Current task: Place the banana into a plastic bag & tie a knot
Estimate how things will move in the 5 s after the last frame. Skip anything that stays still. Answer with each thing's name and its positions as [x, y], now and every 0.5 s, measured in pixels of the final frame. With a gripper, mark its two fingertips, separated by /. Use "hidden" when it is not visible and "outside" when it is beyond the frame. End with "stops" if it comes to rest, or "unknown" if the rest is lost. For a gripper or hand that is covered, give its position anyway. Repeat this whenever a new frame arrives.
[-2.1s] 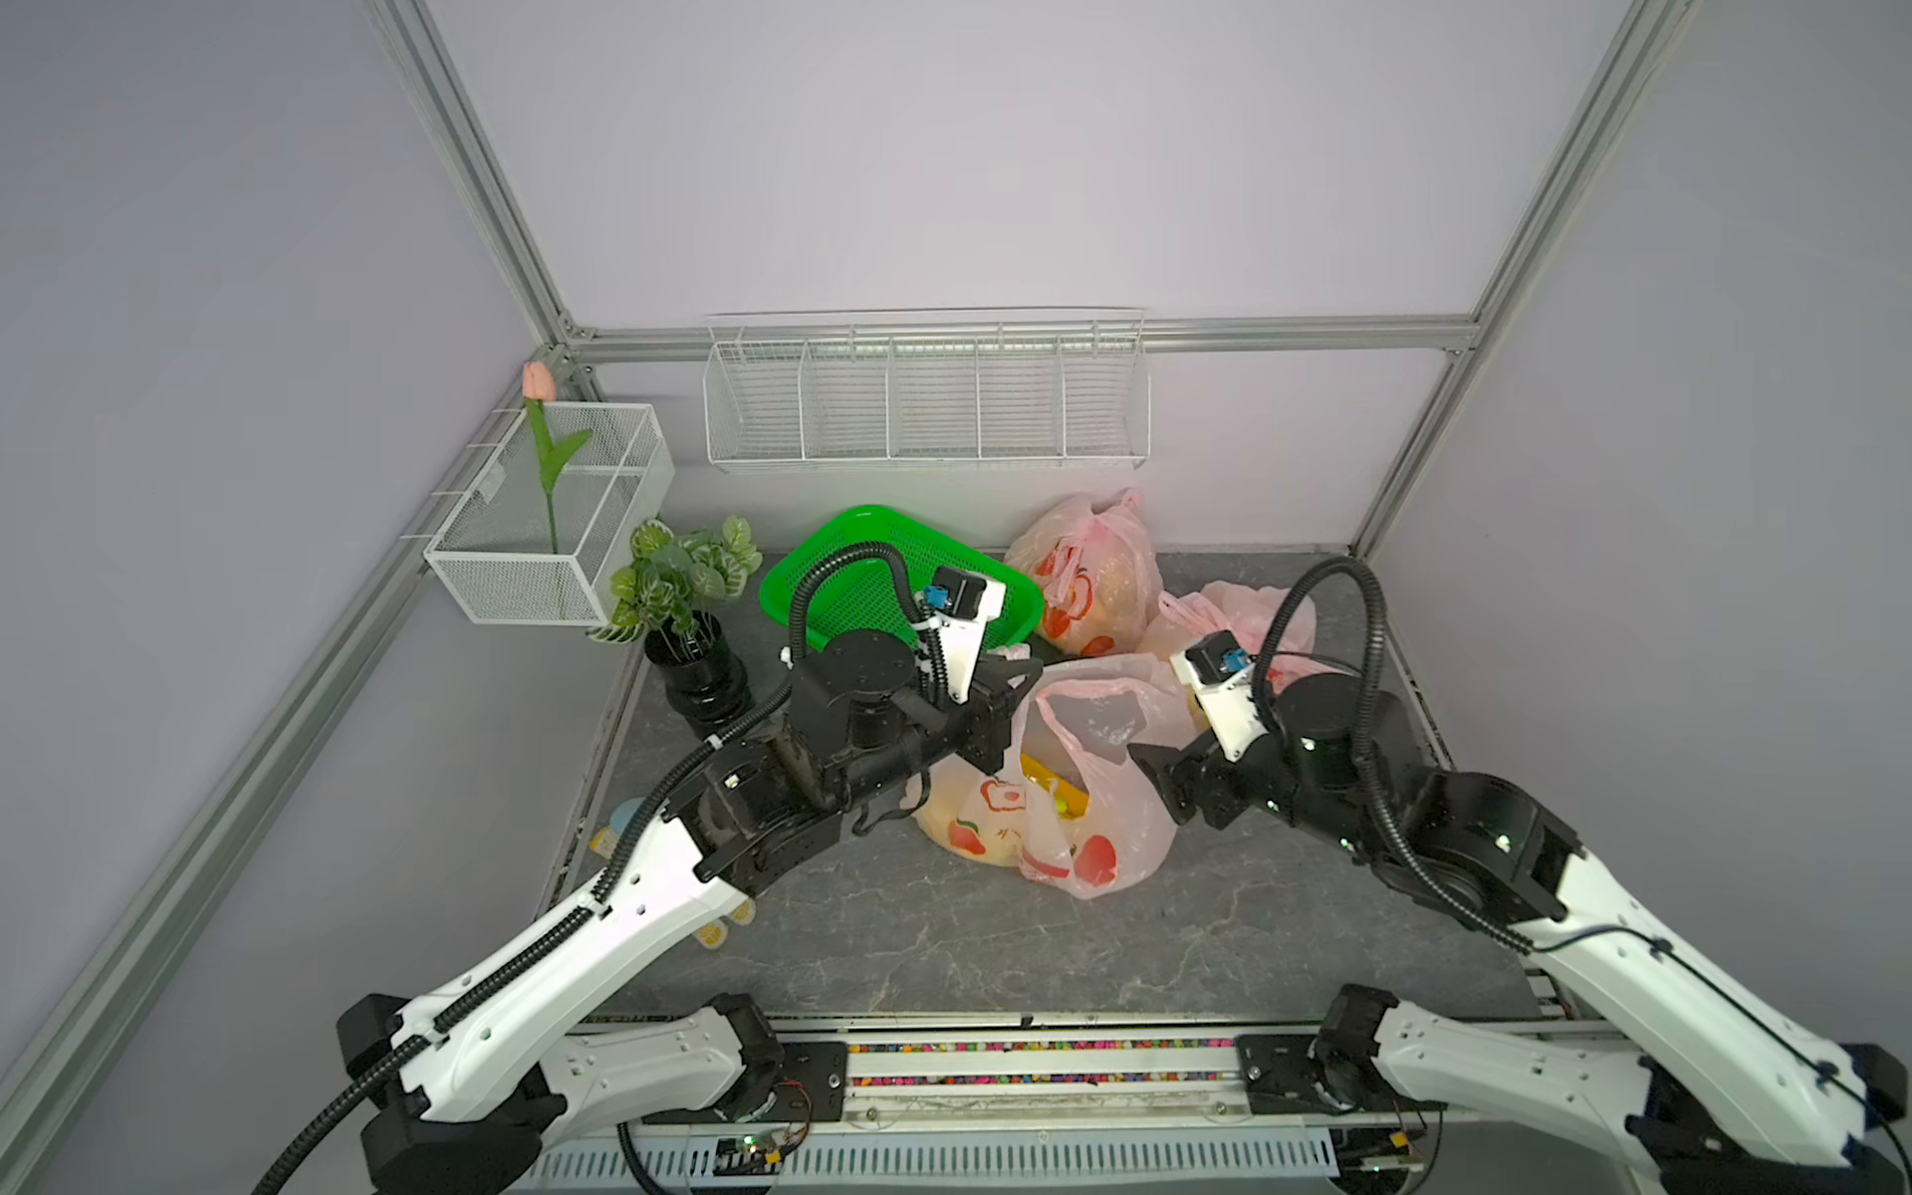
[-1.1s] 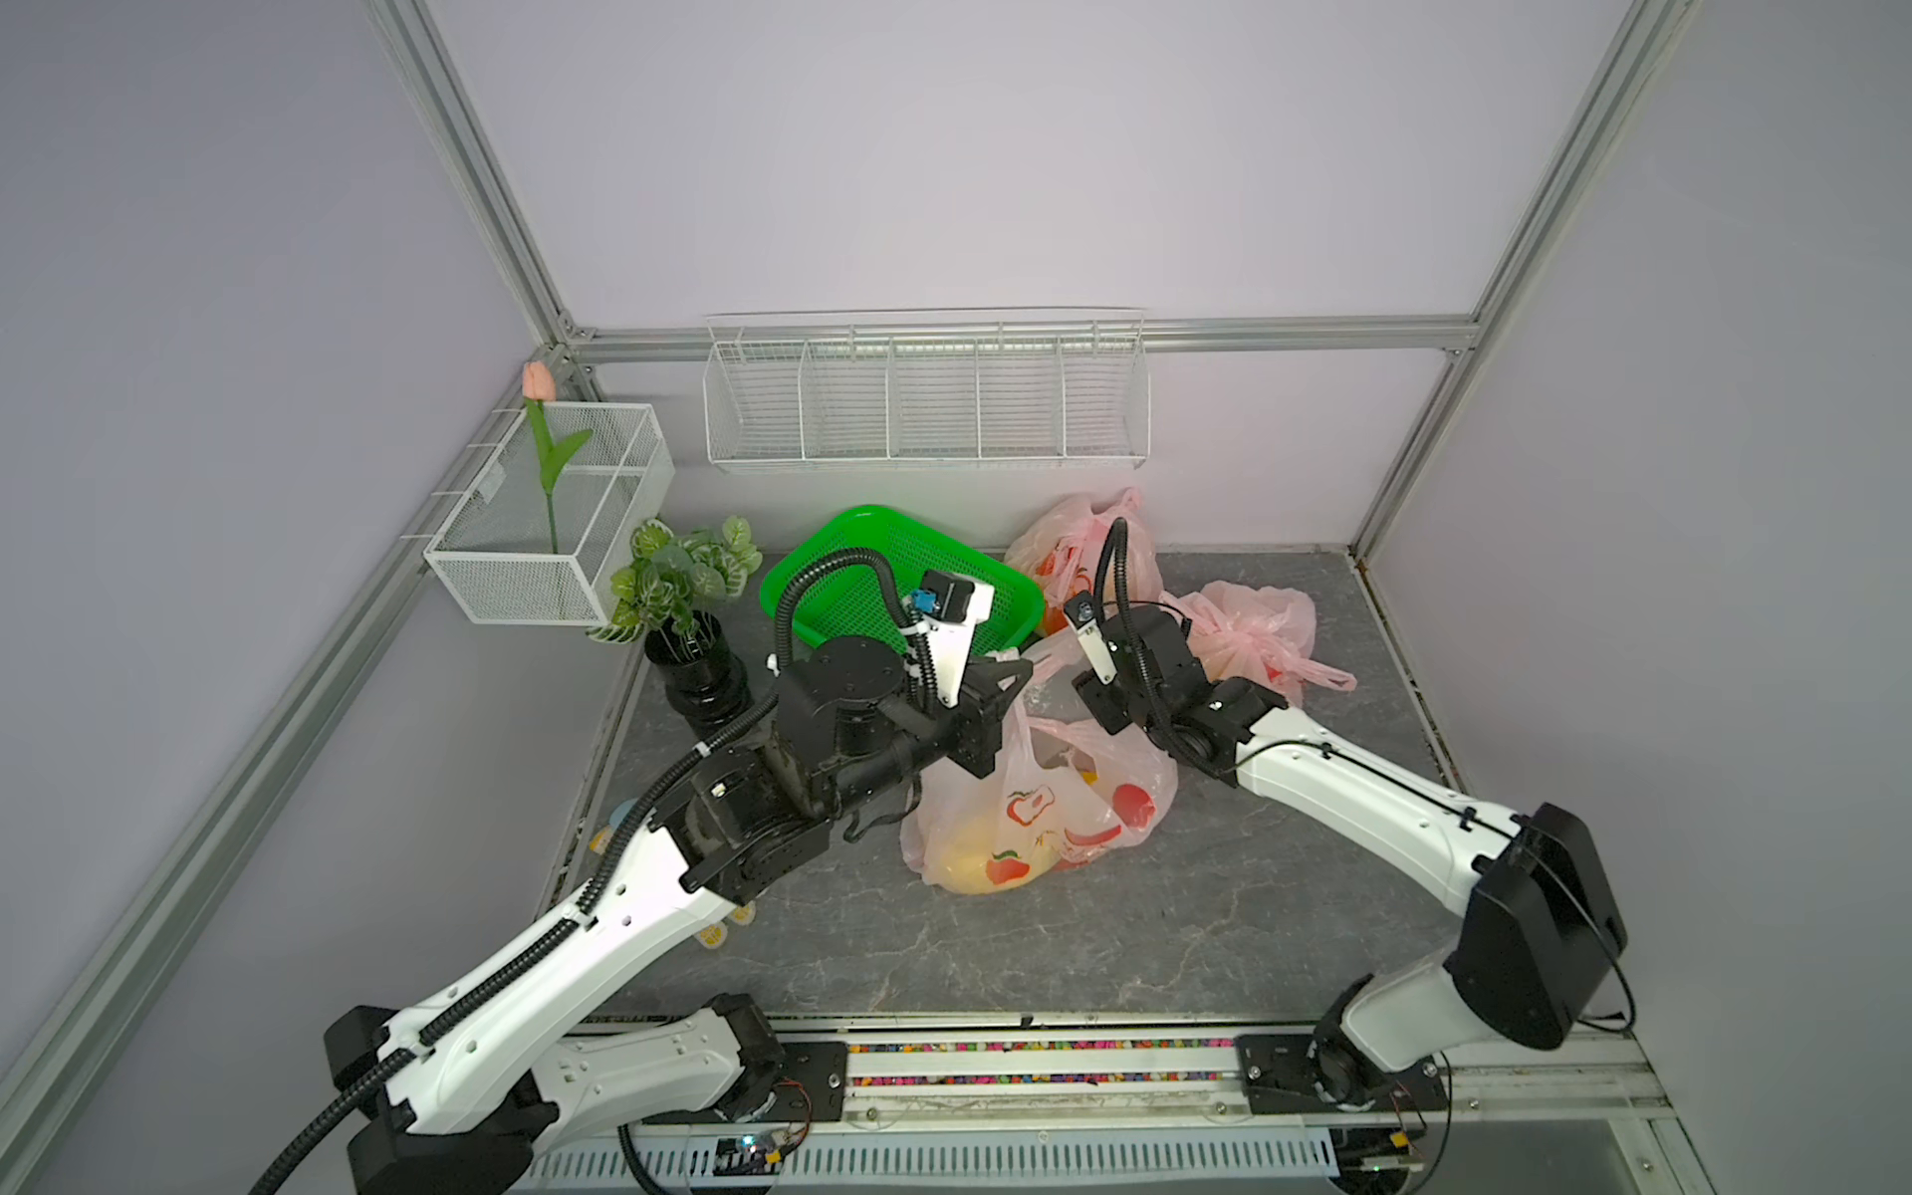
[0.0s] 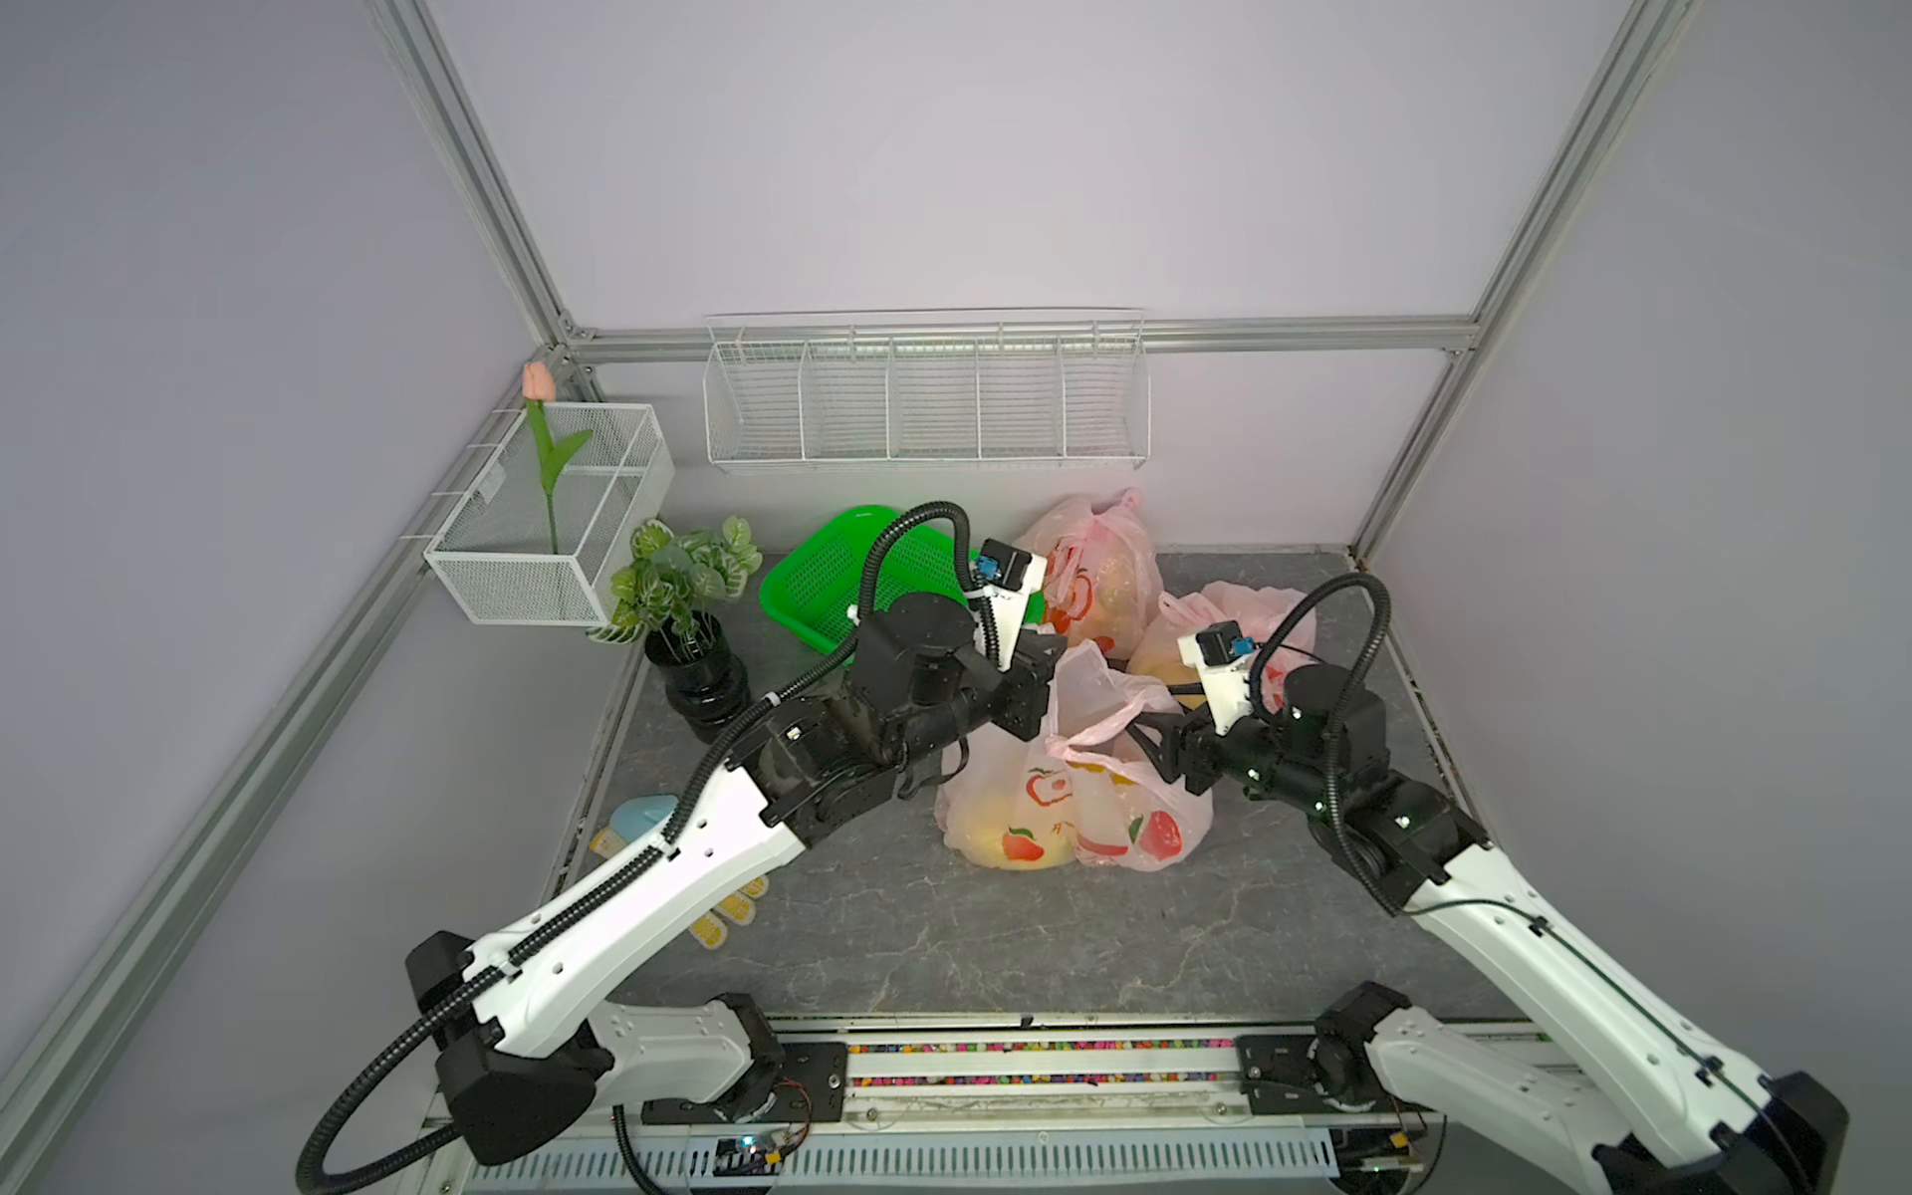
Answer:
pink plastic bag with fruit print: [1075, 774] [1070, 783] [1072, 796] [1074, 804] [1075, 803] [1081, 808] [1093, 813] [1099, 822] [1097, 817] [1086, 818] [1078, 819]
yellow banana: [1075, 780] [1087, 780] [1090, 793] [1094, 799] [1105, 797] [1119, 809] [1132, 812] [1128, 812] [1121, 815] [1106, 818] [1096, 819]
left gripper: [1058, 639]/[1064, 648] [1072, 651]/[1079, 660] [1094, 685]/[1100, 697] [1104, 713]/[1110, 731] [1053, 710]/[1084, 744] [1004, 707]/[1054, 746] [1031, 736]/[1064, 796] [1083, 763]/[1101, 822] [1086, 763]/[1096, 786] [1079, 768]/[1085, 783] [1072, 774]/[1078, 788]
right gripper: [1144, 714]/[1126, 732] [1156, 711]/[1102, 765] [1139, 726]/[1085, 767] [1109, 734]/[1075, 764] [1092, 731]/[1080, 747] [1096, 747]/[1092, 756] [1106, 748]/[1103, 757] [1101, 746]/[1098, 755] [1135, 737]/[1096, 768] [1138, 753]/[1094, 795] [1114, 771]/[1083, 807]

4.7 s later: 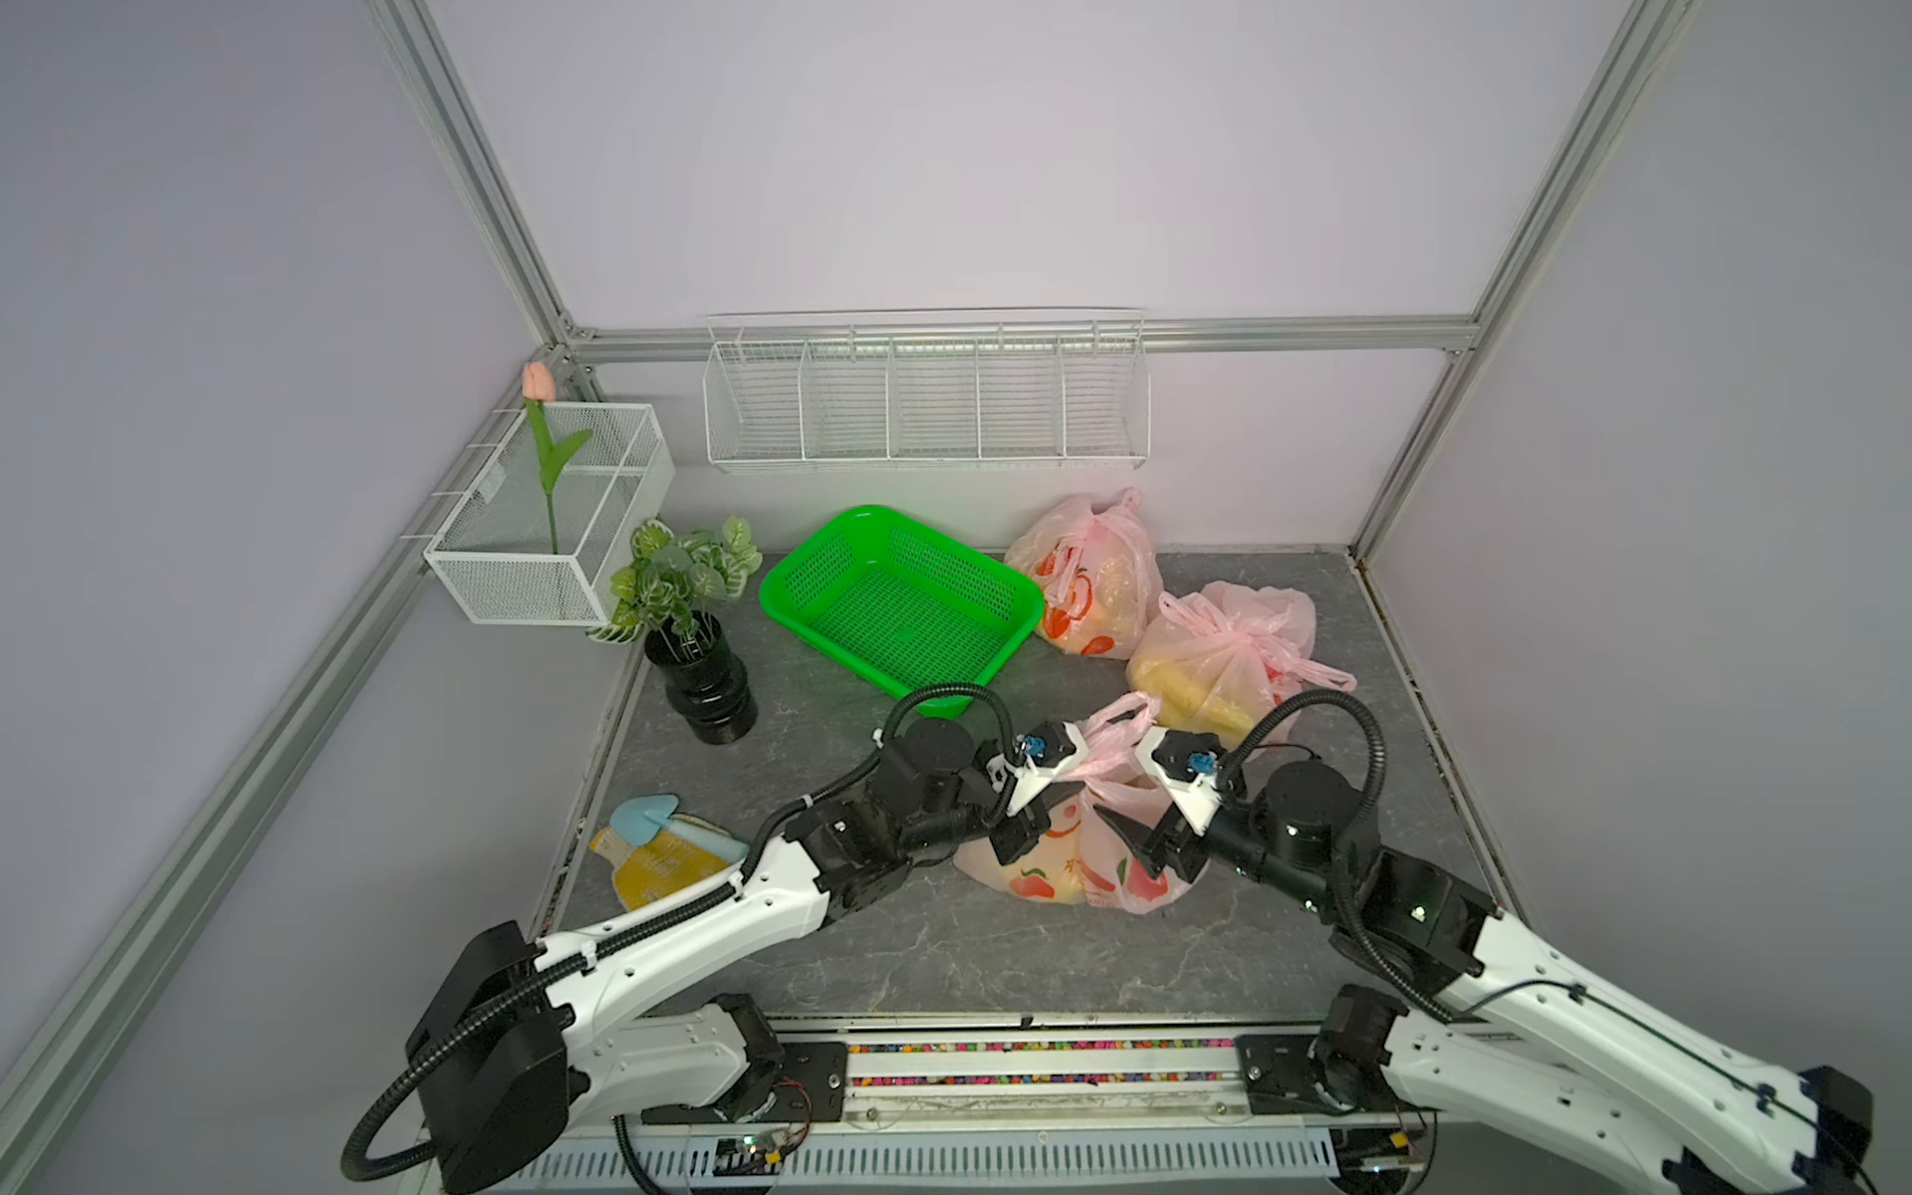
left gripper: [1075, 771]/[1081, 786] [1070, 777]/[1075, 789] [1067, 777]/[1073, 791] [1051, 763]/[1060, 778] [1034, 767]/[1043, 782] [1031, 761]/[1040, 773] [1056, 747]/[1065, 759] [1061, 750]/[1070, 762] [1062, 749]/[1071, 761] [1055, 734]/[1064, 746] [1055, 726]/[1064, 738]
right gripper: [1135, 762]/[1093, 807] [1099, 777]/[1075, 807] [1112, 764]/[1097, 790] [1149, 746]/[1135, 767] [1132, 743]/[1096, 788] [1135, 741]/[1095, 788] [1155, 740]/[1110, 789] [1191, 675]/[1147, 718] [1145, 682]/[1127, 710] [1110, 715]/[1103, 724] [1102, 743]/[1093, 752]

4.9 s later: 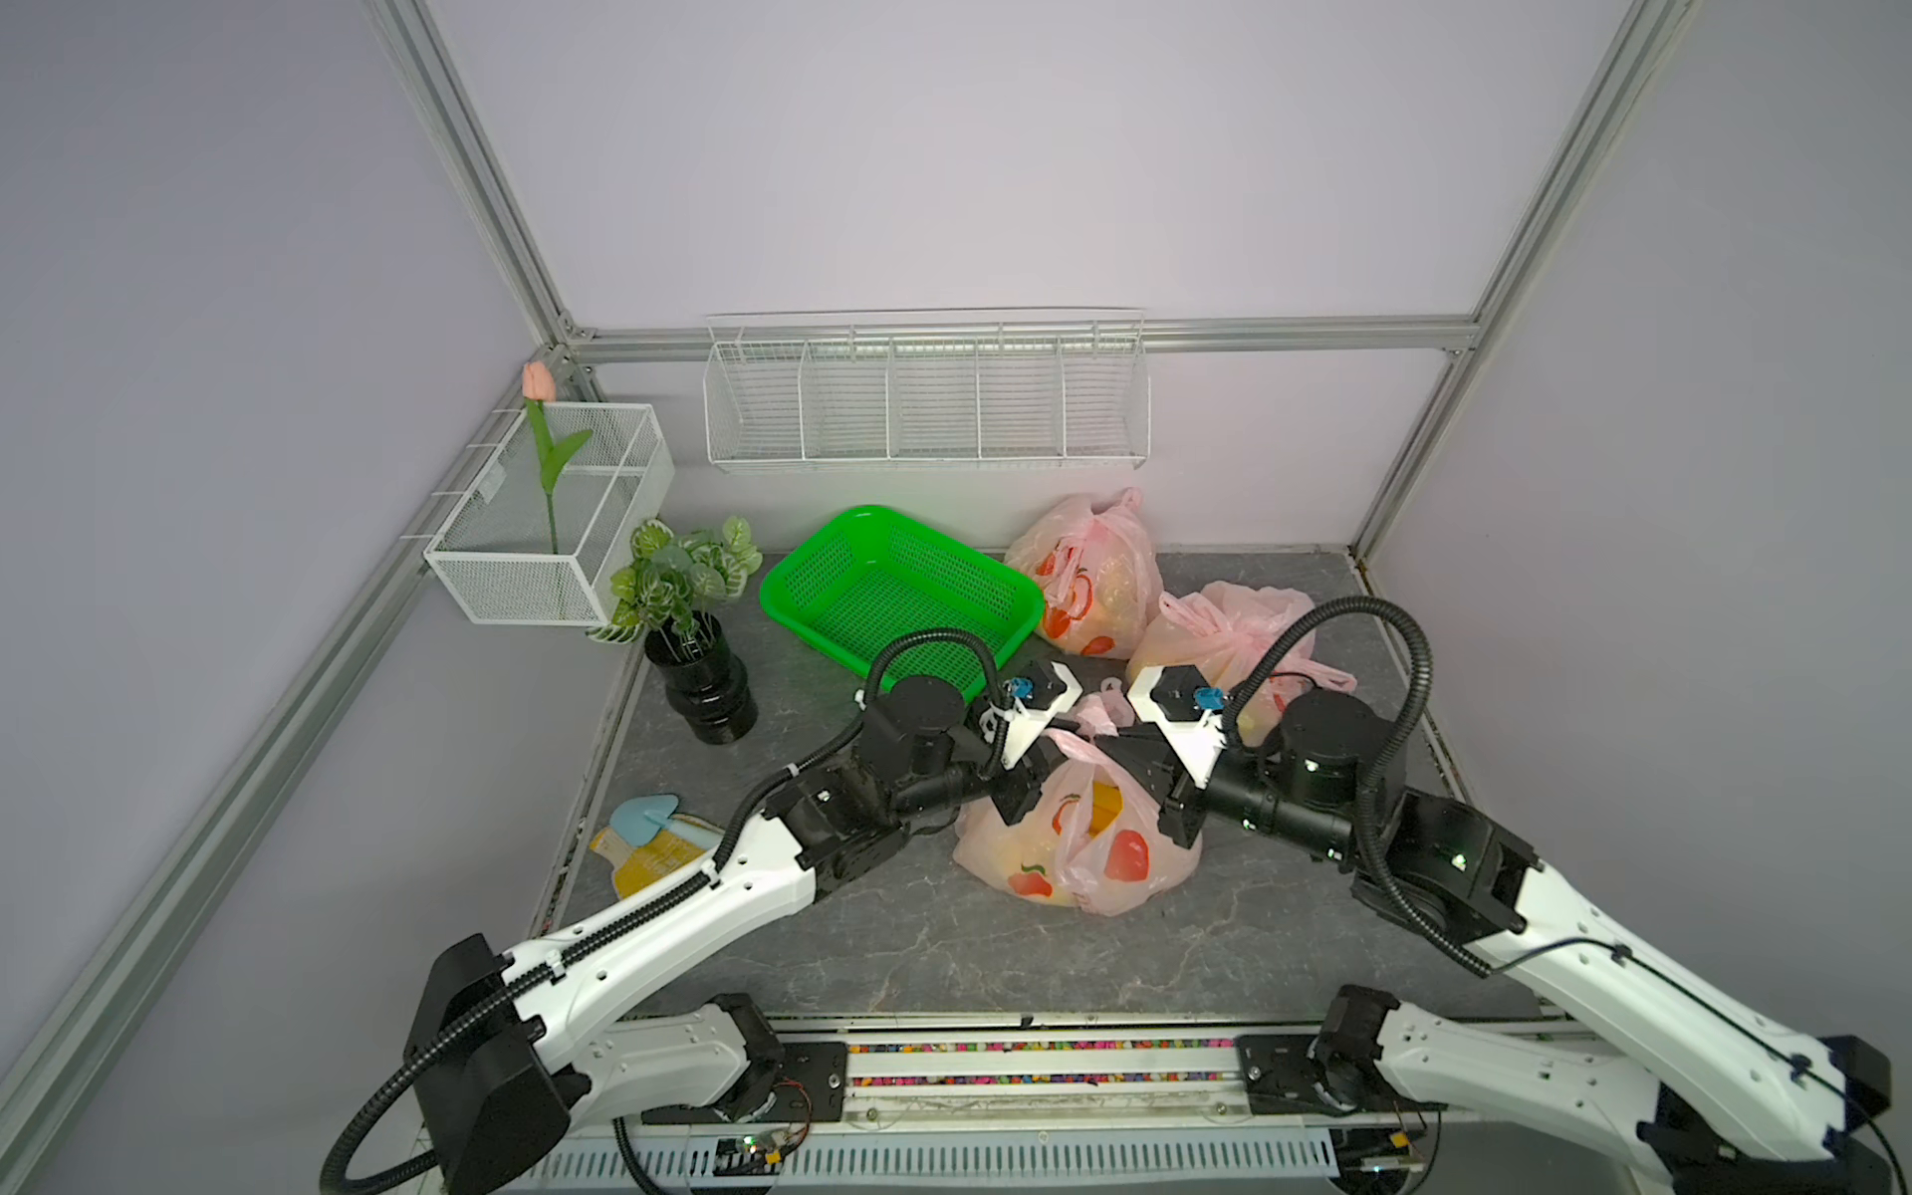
left gripper: [1055, 729]/[1064, 741] [1055, 714]/[1064, 726] [1054, 722]/[1063, 734] [1051, 754]/[1060, 766] [1049, 757]/[1059, 772] [1052, 749]/[1064, 781] [1055, 741]/[1070, 789] [1072, 738]/[1081, 759] [1058, 738]/[1064, 753] [1055, 774]/[1067, 789] [1046, 786]/[1055, 801]
right gripper: [1102, 732]/[1093, 741] [1100, 787]/[1091, 798] [1101, 782]/[1094, 794] [1092, 775]/[1081, 793] [1087, 769]/[1067, 801] [1087, 776]/[1071, 806] [1087, 783]/[1075, 810] [1075, 783]/[1064, 804] [1120, 765]/[1090, 816] [1114, 774]/[1079, 819] [1081, 789]/[1061, 825]

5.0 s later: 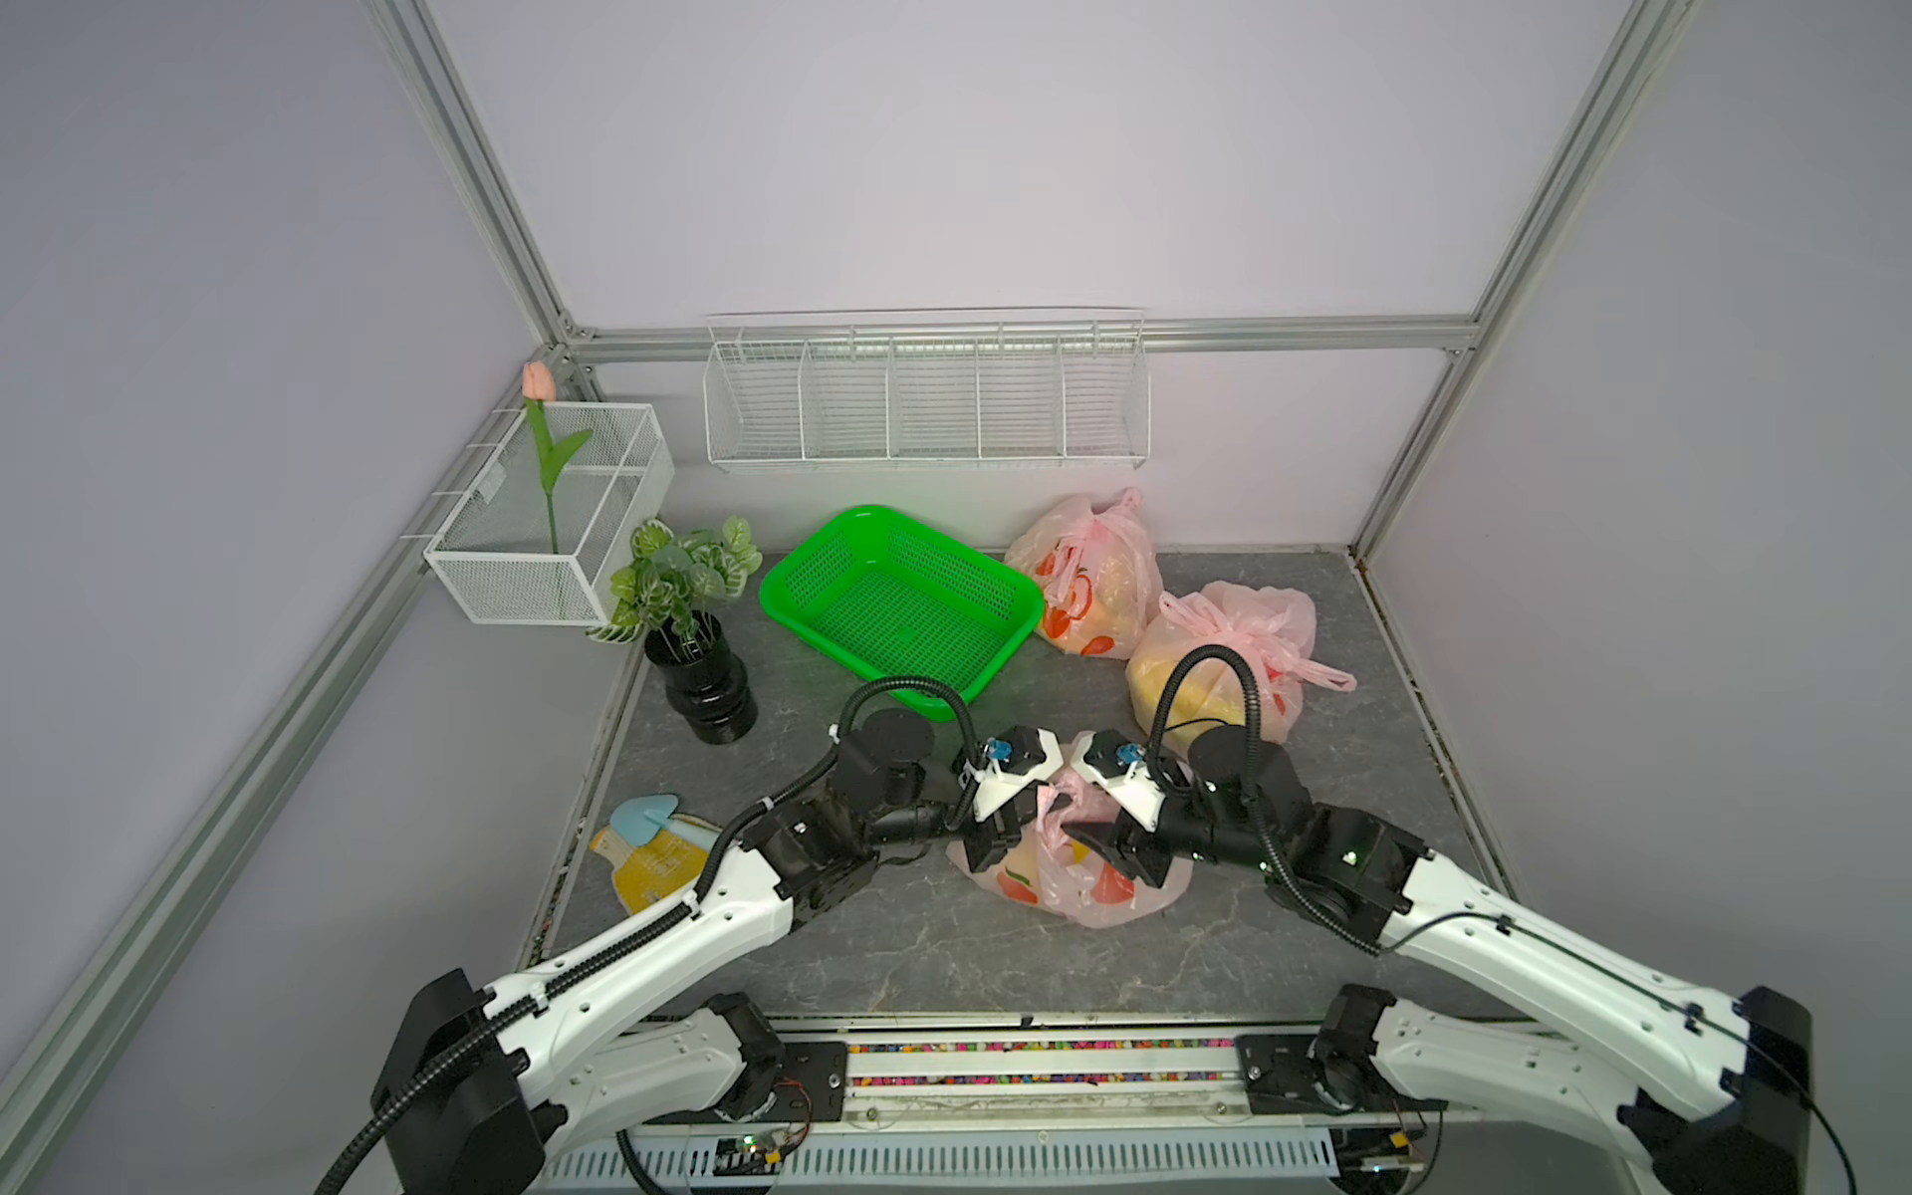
left gripper: [1046, 786]/[1055, 801] [1046, 791]/[1055, 808] [1046, 796]/[1055, 816] [1049, 798]/[1056, 817] [1049, 792]/[1058, 808] [1051, 789]/[1060, 804] [1052, 786]/[1061, 801] [1068, 780]/[1077, 823] [1087, 771]/[1099, 828] [1099, 792]/[1123, 848] [1052, 771]/[1079, 822]
right gripper: [1081, 789]/[1061, 825] [1090, 791]/[1074, 819] [1099, 793]/[1088, 814] [1104, 796]/[1098, 811] [1107, 793]/[1101, 808] [1114, 783]/[1108, 798] [1120, 772]/[1114, 787] [1137, 740]/[1131, 755] [1135, 741]/[1129, 756] [1147, 735]/[1141, 750] [1141, 753]/[1135, 768]

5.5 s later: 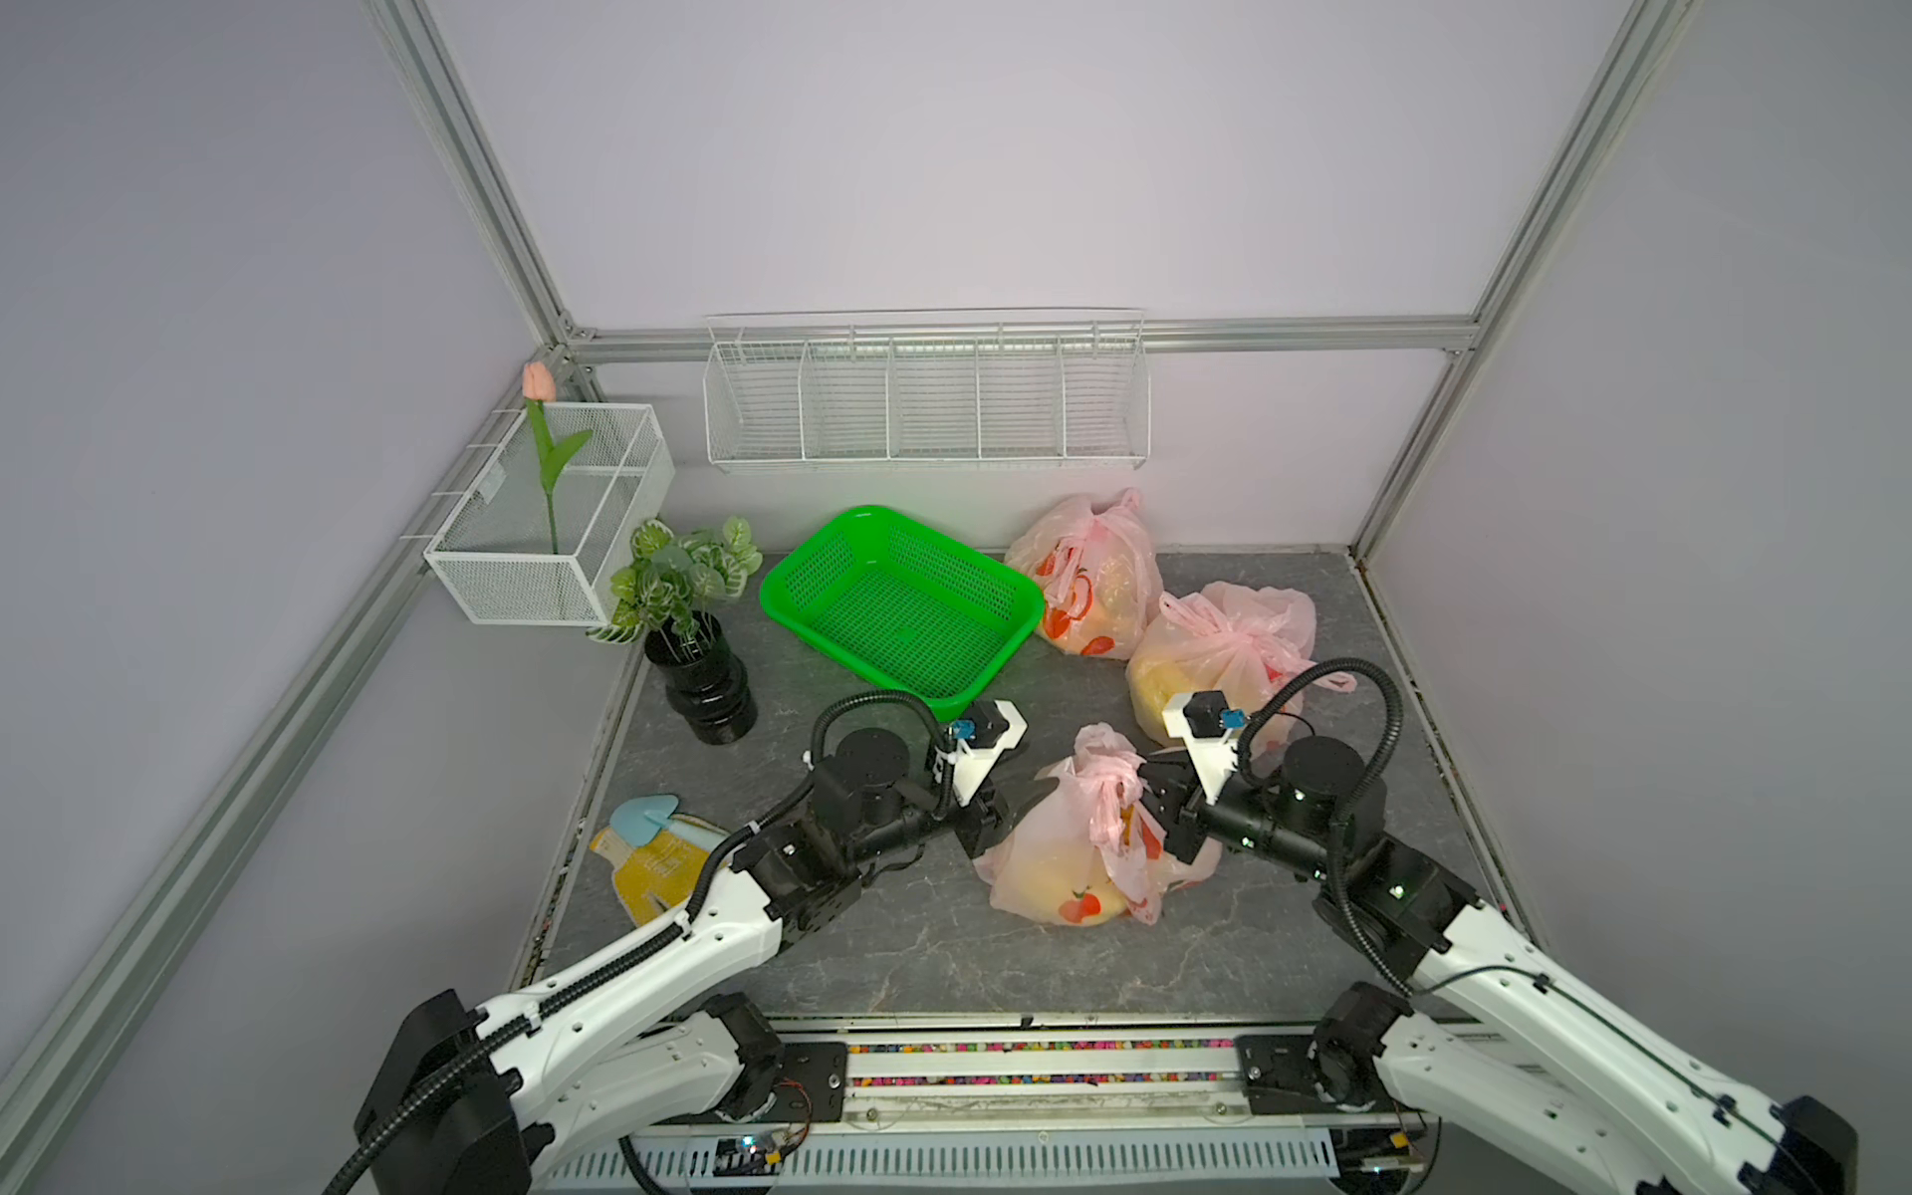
left gripper: [1010, 753]/[1013, 813] [1042, 744]/[1058, 789] [1063, 754]/[1075, 784] [1067, 771]/[1073, 791] [1086, 786]/[1090, 804] [1096, 796]/[1099, 814] [1058, 804]/[1070, 822] [1102, 801]/[1108, 819] [1075, 783]/[1084, 801] [1070, 795]/[1102, 828] [1126, 801]/[1145, 834]
right gripper: [1144, 762]/[1138, 774] [1140, 764]/[1134, 778] [1135, 760]/[1131, 778] [1136, 747]/[1131, 770] [1144, 740]/[1138, 756] [1154, 727]/[1148, 739] [1147, 741]/[1141, 753] [1141, 738]/[1135, 750] [1159, 720]/[1153, 732] [1147, 732]/[1141, 744] [1148, 740]/[1142, 752]

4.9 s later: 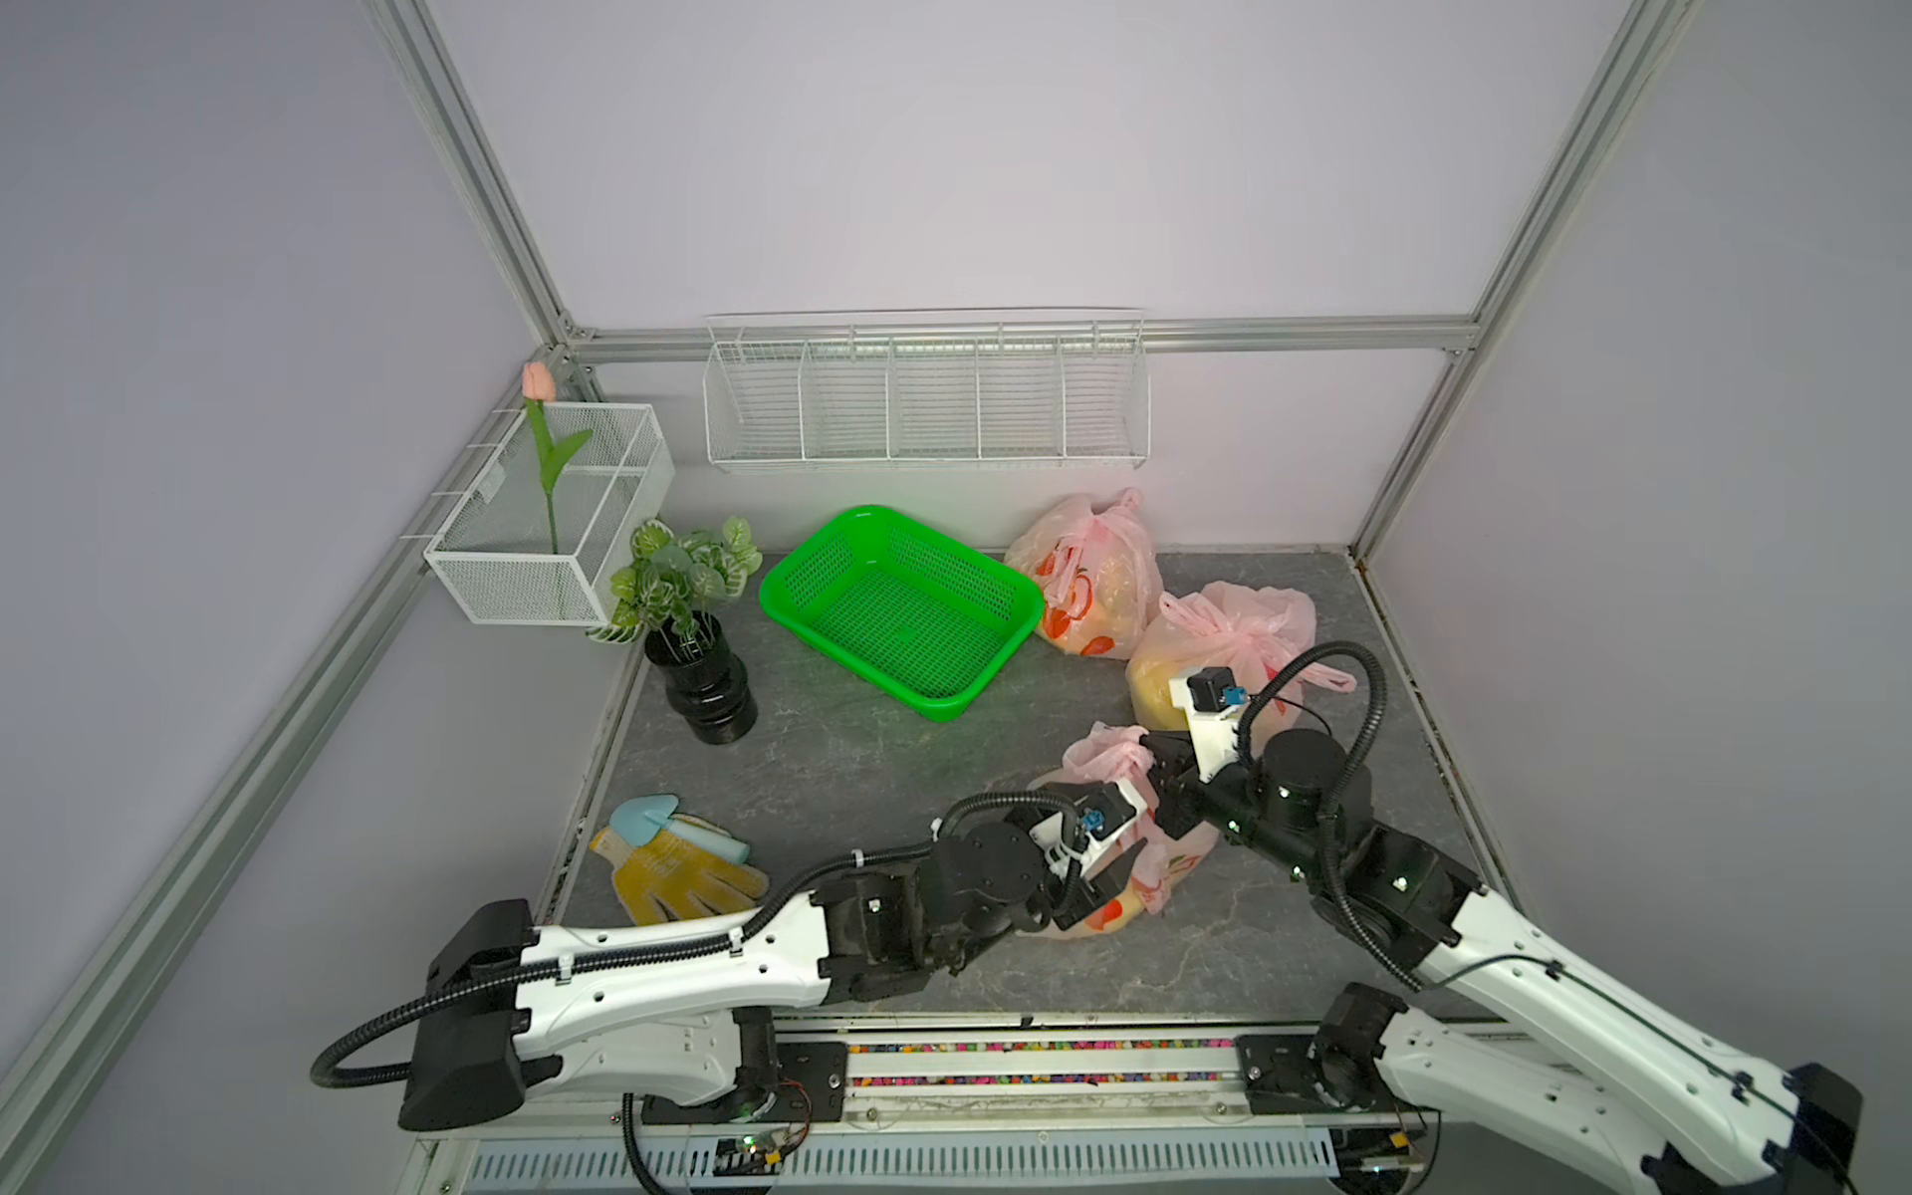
left gripper: [1126, 807]/[1147, 842] [1123, 777]/[1135, 801] [1090, 795]/[1099, 822] stops
right gripper: [1150, 738]/[1144, 750] [1138, 747]/[1132, 759] [1150, 747]/[1129, 768] [1171, 744]/[1132, 780] [1168, 747]/[1132, 783] [1161, 749]/[1130, 780] [1154, 751]/[1128, 777] [1147, 753]/[1126, 774] [1141, 768]/[1125, 784] stops

